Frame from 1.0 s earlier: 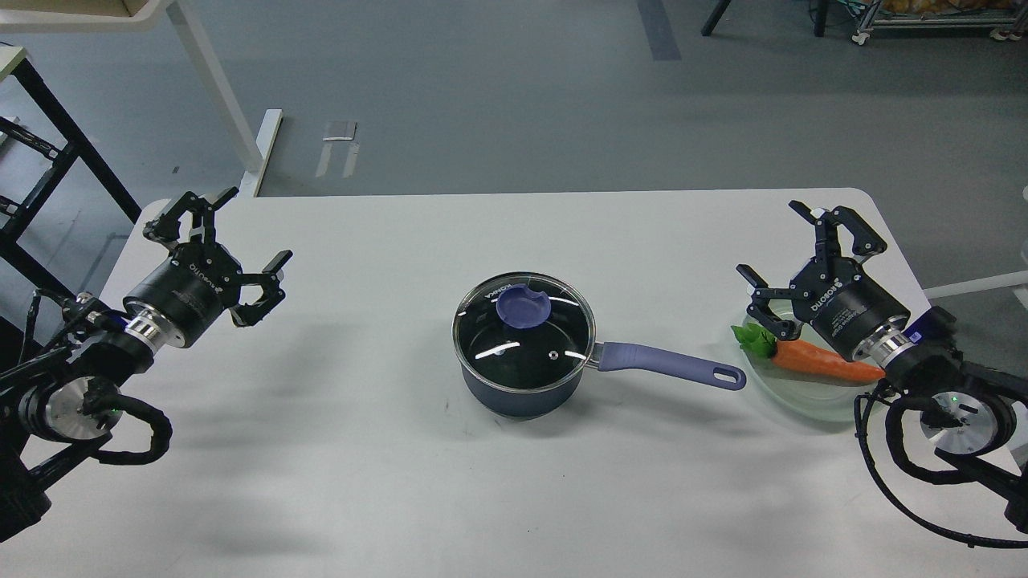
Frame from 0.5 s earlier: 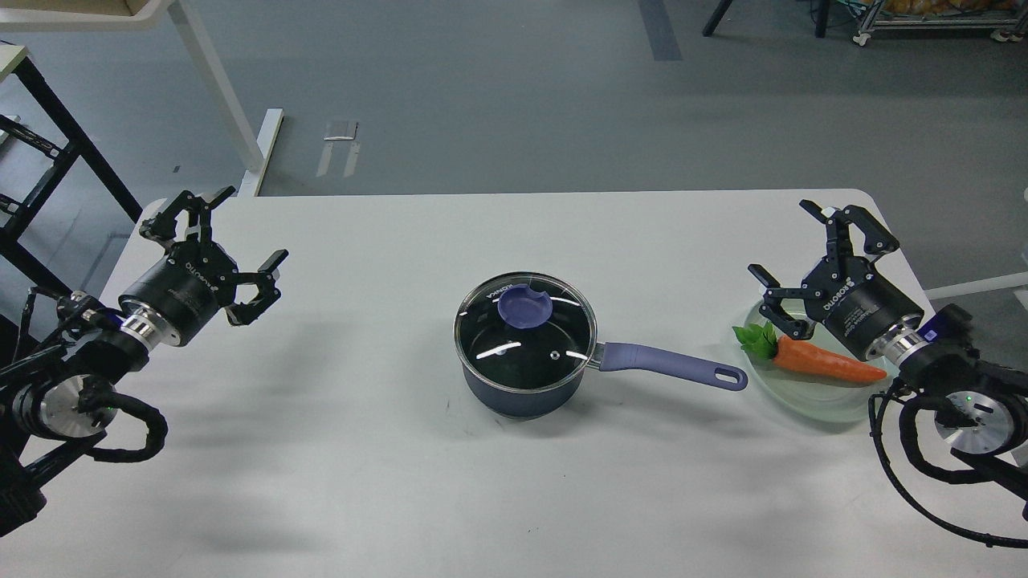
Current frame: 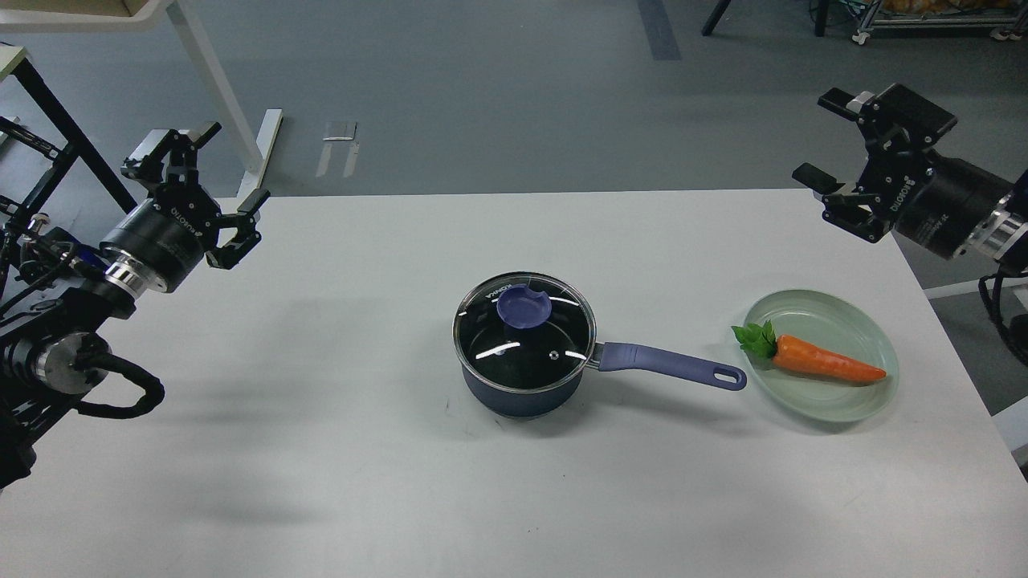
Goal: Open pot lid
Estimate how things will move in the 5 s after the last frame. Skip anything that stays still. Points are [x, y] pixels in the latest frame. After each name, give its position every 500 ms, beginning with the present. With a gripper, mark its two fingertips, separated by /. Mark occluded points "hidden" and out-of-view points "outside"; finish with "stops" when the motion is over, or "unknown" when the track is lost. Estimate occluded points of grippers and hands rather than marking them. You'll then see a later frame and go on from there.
robot's left gripper: [210, 128]/[257, 188] [239, 112]/[282, 175] [268, 113]/[307, 177] [274, 110]/[313, 174] [310, 108]/[343, 172] [334, 118]/[358, 180] [467, 181]/[440, 191] [551, 318]/[523, 255] [549, 331]/[522, 269] [541, 333]/[513, 274] [545, 322]/[530, 288]
robot's right gripper: [825, 96]/[800, 165] [682, 306]/[719, 278] [670, 386]/[690, 326] [665, 394]/[681, 342] [662, 394]/[676, 353] [656, 382]/[665, 358] stops

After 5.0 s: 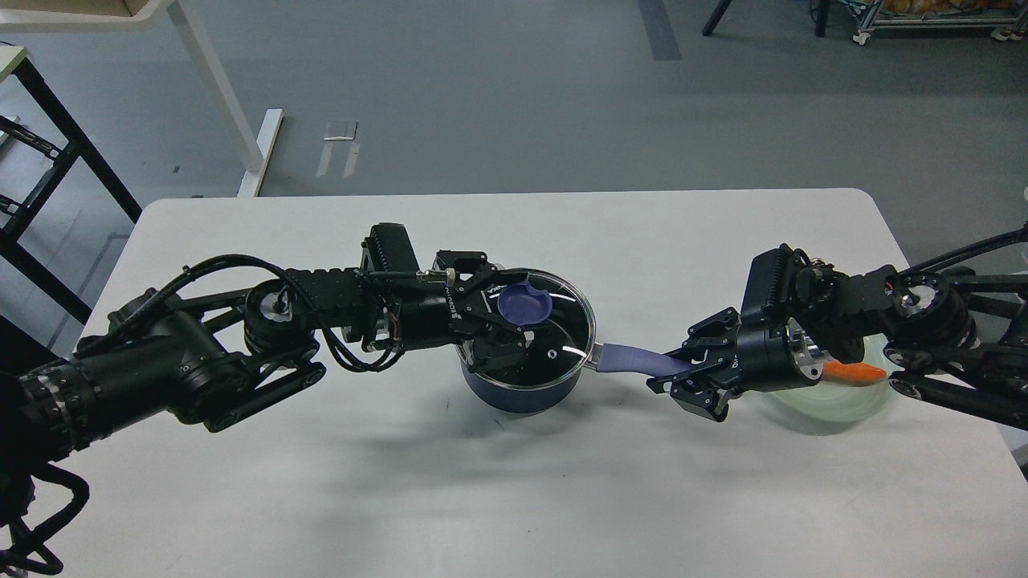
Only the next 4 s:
glass lid with blue knob: [524, 328] [527, 324] [417, 264] [316, 313] [259, 369] [249, 384] stops
robot's left gripper: [545, 319]/[531, 289] [546, 312]/[533, 284] [449, 245]/[433, 217] [298, 331]/[280, 307] [256, 379]/[229, 349] [259, 380]/[217, 338] [261, 251]/[212, 233] [179, 118]/[175, 174] [148, 83]/[178, 154]
robot's right gripper: [654, 384]/[661, 365] [655, 384]/[661, 365] [655, 383]/[662, 364] [656, 382]/[663, 363] [658, 387]/[665, 368] [658, 389]/[666, 368] [658, 389]/[666, 367] [655, 400]/[676, 344] [635, 236]/[674, 212]

